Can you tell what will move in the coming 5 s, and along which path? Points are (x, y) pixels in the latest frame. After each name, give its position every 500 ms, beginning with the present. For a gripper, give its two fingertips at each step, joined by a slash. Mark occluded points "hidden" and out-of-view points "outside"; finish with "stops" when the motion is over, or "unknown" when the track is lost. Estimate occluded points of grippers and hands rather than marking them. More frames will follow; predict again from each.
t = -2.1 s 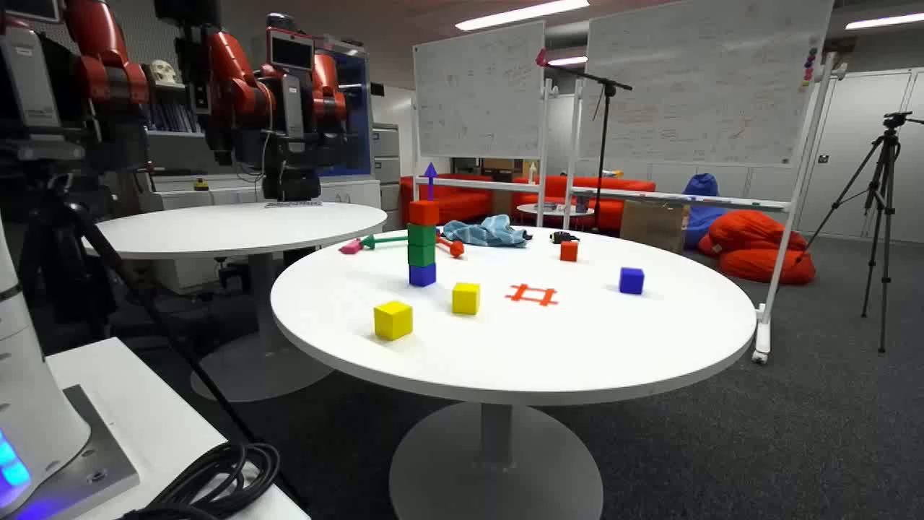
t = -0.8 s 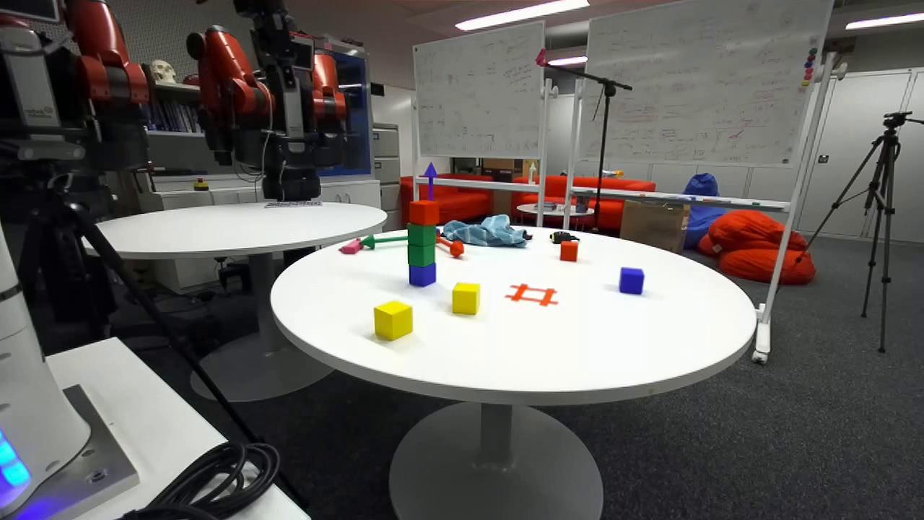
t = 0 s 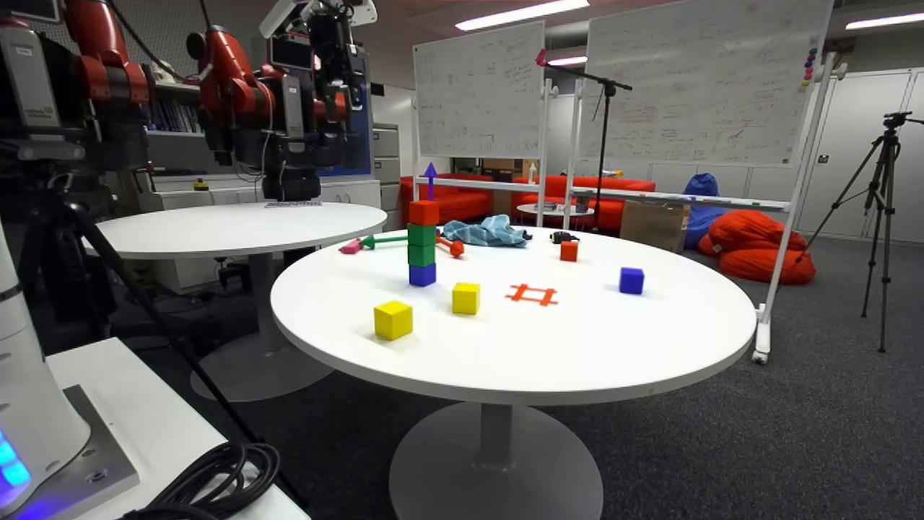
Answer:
gripper: (358, 109)/(336, 120) (385, 120)/(354, 130) (409, 151)/(375, 148) (411, 168)/(379, 160) (411, 167)/(379, 159) (414, 164)/(386, 157) (410, 174)/(387, 167) (422, 201)/(398, 197) (432, 201)/(405, 200) (436, 191)/(407, 189) (431, 195)/(403, 189)

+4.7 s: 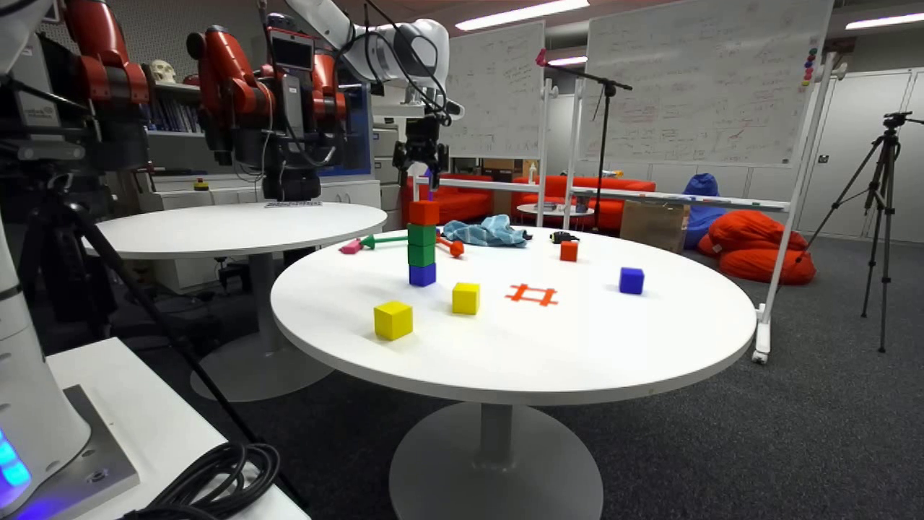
red cube: (423, 214) (423, 214) (423, 214) (422, 213) (420, 212) (420, 212) (422, 212) (420, 213) (413, 214) (406, 215) (404, 223)
gripper: (433, 191)/(405, 187) (431, 199)/(403, 193) (431, 205)/(403, 198) (430, 210)/(402, 204) (424, 214)/(406, 209) (425, 213)/(408, 208) (426, 214)/(410, 208) (424, 215)/(409, 208) (430, 201)/(414, 195) (409, 207)/(394, 200) (404, 228)/(390, 219)

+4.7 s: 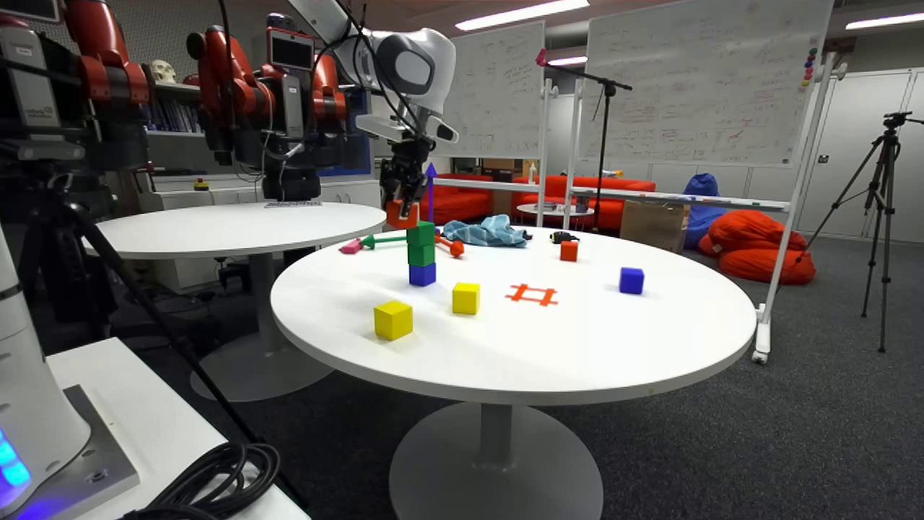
red cube: (403, 215) (406, 231) (409, 246) (412, 261) (414, 272) (416, 284) stops
gripper: (403, 218)/(388, 210) (406, 235)/(393, 226) (407, 254)/(395, 244) (410, 264)/(399, 255) (415, 274)/(404, 264) (421, 276)/(406, 263) (429, 267)/(409, 251) (441, 224)/(419, 212) (448, 174)/(422, 170) (440, 168)/(412, 166) (443, 177)/(414, 175)

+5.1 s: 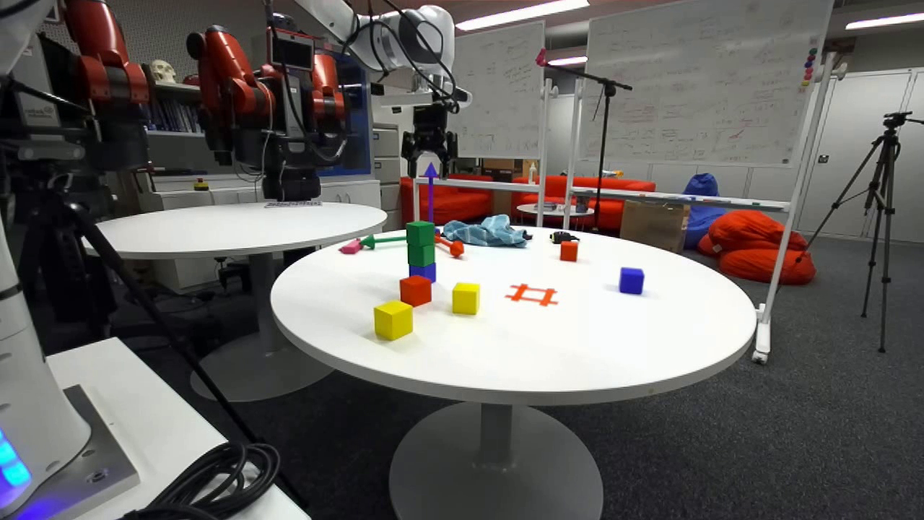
green cube: (422, 234) (422, 234) (422, 234) (422, 234) (421, 234) (419, 234) (419, 231) (419, 224) (427, 214) (434, 238) (449, 258)
gripper: (443, 179)/(414, 177) (437, 194)/(409, 188) (433, 211)/(407, 202) (434, 223)/(408, 212) (431, 226)/(406, 215) (432, 237)/(407, 225) (425, 243)/(410, 235) (428, 234)/(414, 228) (437, 222)/(423, 216) (444, 249)/(432, 241) (444, 272)/(433, 263)

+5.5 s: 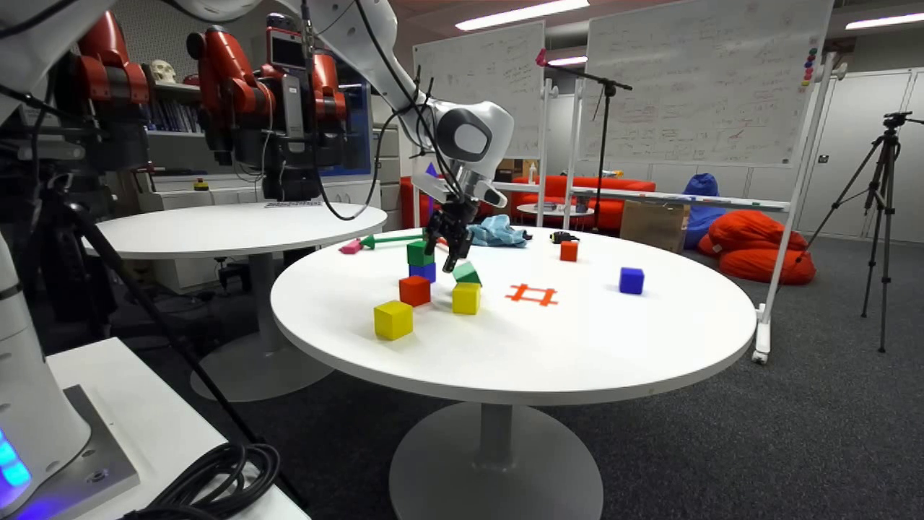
green cube: (466, 276) (488, 280) stops
gripper: (446, 273)/(428, 256) (440, 243)/(420, 229) (440, 213)/(415, 205) (446, 207)/(416, 205) (440, 199)/(411, 196) (428, 216)/(403, 206) (432, 228)/(408, 216) (434, 228)/(410, 217) (434, 229)/(410, 217) (435, 230)/(410, 219) (440, 241)/(414, 233)

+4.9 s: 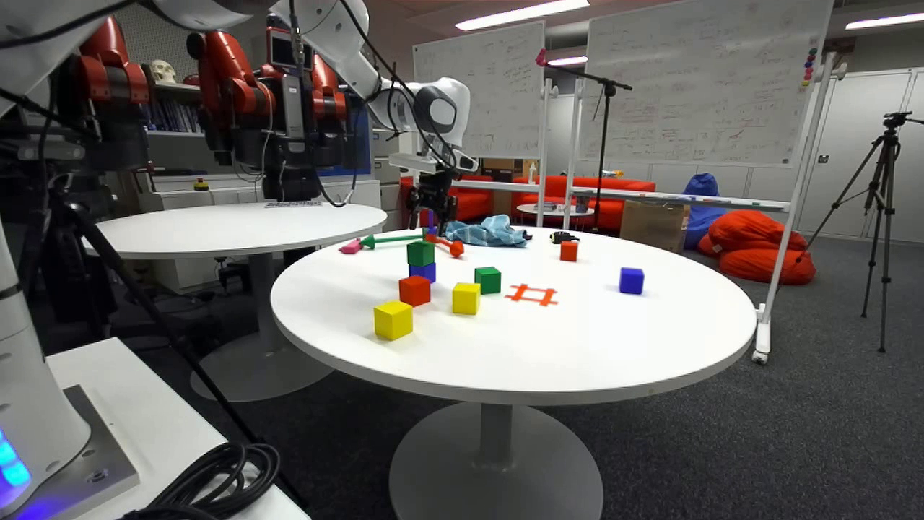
green cube: (420, 254) (420, 254) (420, 254) (420, 254) (420, 254) (419, 254) (429, 253) (443, 252) (456, 251) (464, 251) (465, 264)
gripper: (439, 238)/(413, 229) (439, 245)/(412, 239) (439, 245)/(411, 240) (435, 245)/(407, 240) (435, 254)/(407, 249) (428, 262)/(412, 258) (437, 260)/(421, 257) (451, 263)/(436, 258) (463, 261)/(449, 254) (469, 263)/(456, 254) (469, 279)/(457, 267)

